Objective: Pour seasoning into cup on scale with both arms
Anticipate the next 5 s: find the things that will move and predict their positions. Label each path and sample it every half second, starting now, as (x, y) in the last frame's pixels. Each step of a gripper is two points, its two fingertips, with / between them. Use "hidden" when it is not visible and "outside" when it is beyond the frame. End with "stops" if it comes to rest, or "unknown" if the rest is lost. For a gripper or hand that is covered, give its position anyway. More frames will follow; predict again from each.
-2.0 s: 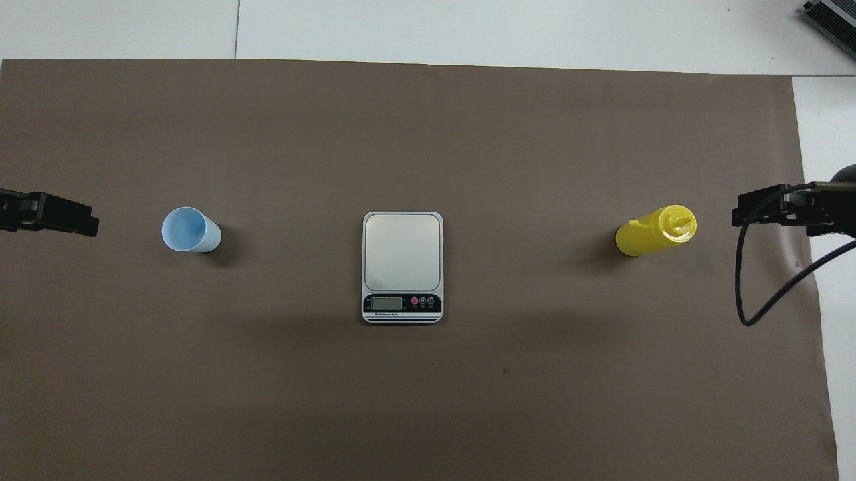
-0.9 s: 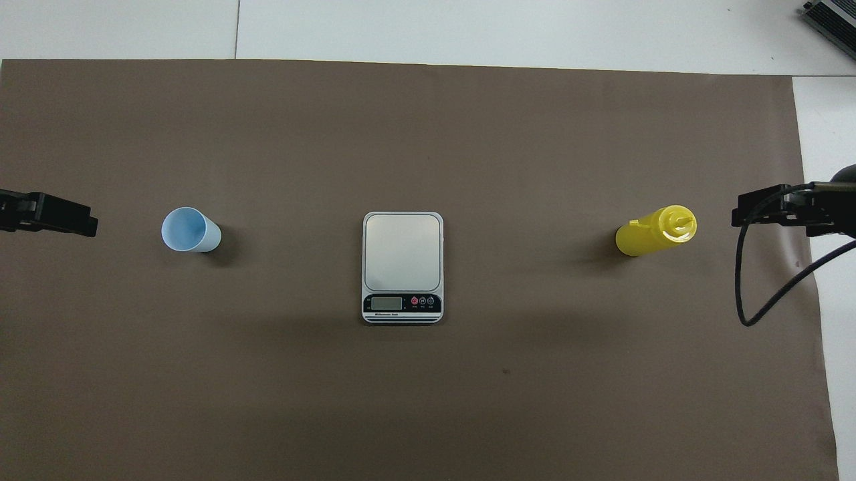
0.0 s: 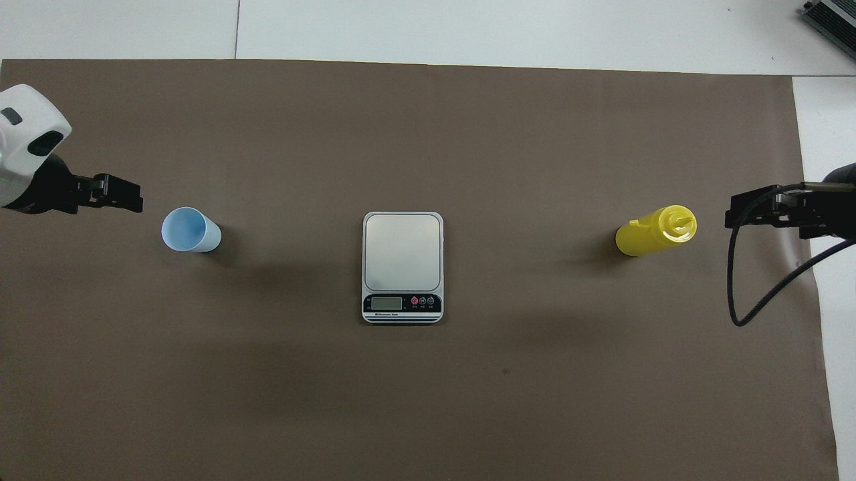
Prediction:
blue plastic cup: (191, 230) (191, 230) (191, 230) (191, 230) (192, 229) (188, 225) (181, 216) (237, 215) (335, 218) (397, 228) (405, 229)
robot's left gripper: (128, 203)/(65, 204) (159, 207)/(103, 214) (177, 217)/(125, 226) (192, 227)/(143, 237) (190, 234)/(161, 240) (173, 230)/(171, 230) (163, 218)/(160, 218) (231, 218)/(228, 218) (327, 223)/(324, 224) (386, 236)/(383, 236) (385, 233)/(383, 234)
robot's right gripper: (802, 229)/(731, 220) (799, 229)/(729, 218) (799, 229)/(728, 218) (798, 230)/(728, 219) (798, 230)/(727, 219) (800, 231)/(730, 219) (805, 231)/(734, 219) (805, 231)/(734, 219) (818, 229)/(750, 231) (813, 229)/(757, 250) (785, 229)/(745, 261)

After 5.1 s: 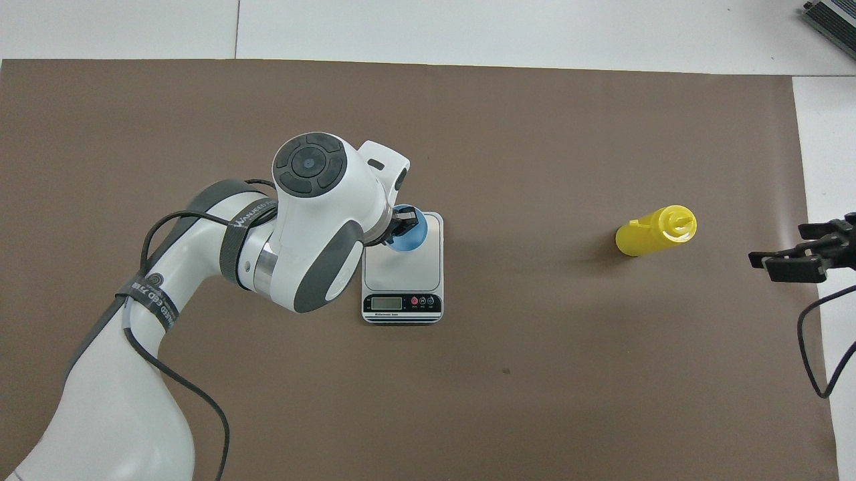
yellow squeeze bottle: (655, 231) (655, 231) (655, 231) (655, 231) (655, 231) (655, 231) (655, 231) (660, 221) (661, 212) (683, 187) (686, 176)
robot's left gripper: (384, 233)/(382, 234) (380, 235)/(378, 236) (381, 236)/(379, 236) (386, 233)/(372, 237) (390, 214)/(341, 228) (324, 201)/(268, 211) (252, 205)/(190, 208) (171, 217)/(106, 214) (165, 223)/(99, 220) (111, 214)/(40, 215) (90, 217)/(15, 221)
robot's right gripper: (779, 229)/(741, 261) (754, 227)/(725, 263) (721, 229)/(697, 265) (705, 225)/(682, 261) (681, 221)/(659, 259) (661, 217)/(641, 253) (656, 212)/(636, 248) (655, 206)/(640, 231) (654, 189)/(643, 211) (674, 175)/(663, 199) (682, 162)/(670, 188)

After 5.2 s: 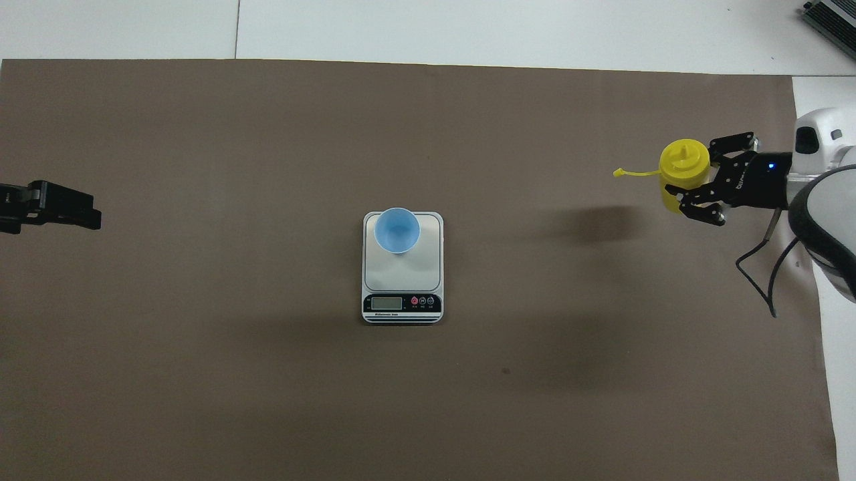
yellow squeeze bottle: (683, 174) (653, 168) (622, 171) (566, 183) (524, 191) (526, 190) (506, 183) (494, 177) (492, 178) (484, 185) (481, 190)
robot's right gripper: (670, 160)/(658, 186) (643, 155)/(627, 181) (595, 158)/(581, 186) (543, 167)/(536, 198) (519, 171)/(518, 202) (525, 165)/(525, 194) (495, 164)/(500, 192) (487, 159)/(494, 187) (479, 164)/(487, 191) (472, 170)/(481, 197) (473, 172)/(482, 199)

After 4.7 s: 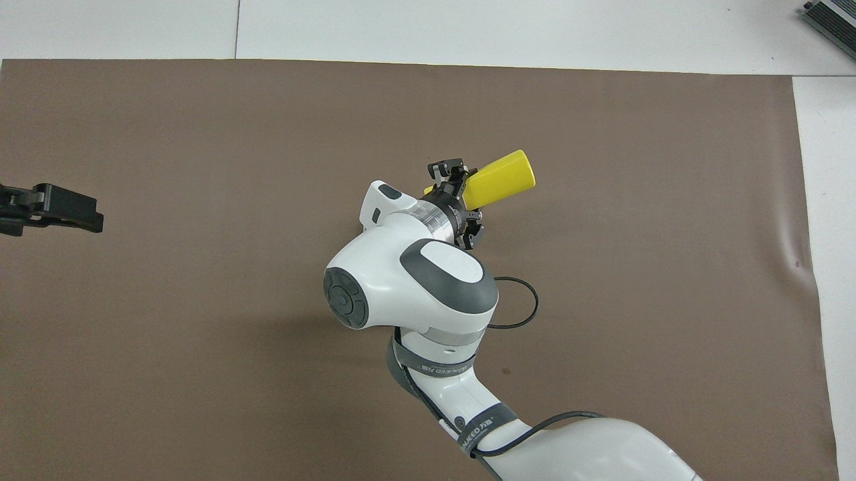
yellow squeeze bottle: (480, 188) (481, 191) (482, 192) (494, 189) (529, 171) (551, 164) (578, 166) (625, 189) (663, 208) (672, 229) (658, 248)
robot's right gripper: (473, 172)/(481, 199) (473, 172)/(482, 199) (468, 182)/(475, 209) (482, 171)/(485, 200) (529, 147)/(524, 178) (571, 142)/(558, 171) (600, 171)/(583, 197) (644, 189)/(632, 215) (672, 207)/(661, 233) (660, 227)/(649, 251) (652, 229)/(639, 254)

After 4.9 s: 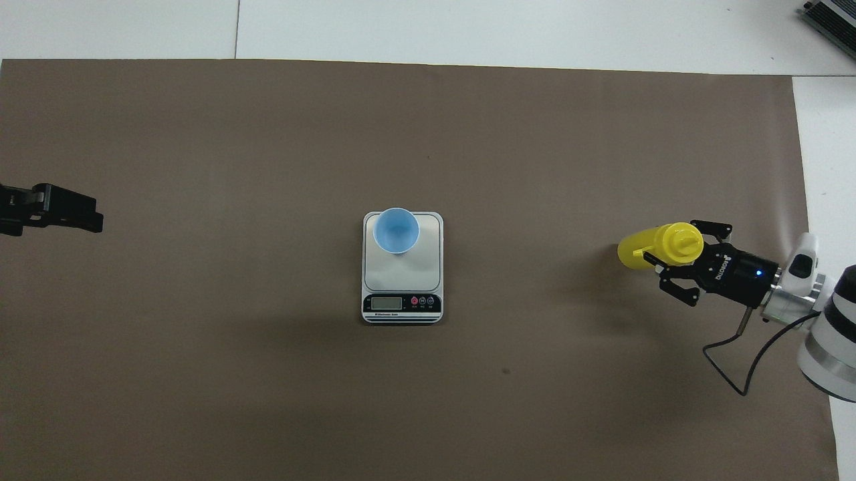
robot's right gripper: (654, 229)/(642, 252) (663, 222)/(640, 265) (673, 229)/(651, 273) (717, 256)/(701, 304) (807, 250)/(791, 305) (823, 235)/(796, 289) (839, 248)/(789, 282) (825, 252)/(755, 266) (808, 257)/(731, 256) (813, 250)/(732, 243) (820, 251)/(739, 241)

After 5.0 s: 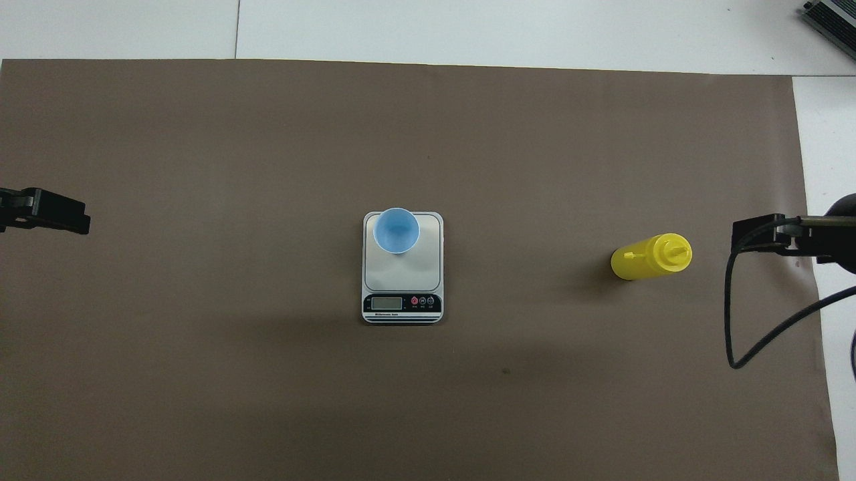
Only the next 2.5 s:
robot's right gripper: (820, 251)/(739, 241) (838, 250)/(756, 239) (854, 248)/(771, 238) (843, 242)/(766, 232) (841, 241)/(766, 231) (829, 236)/(753, 229)

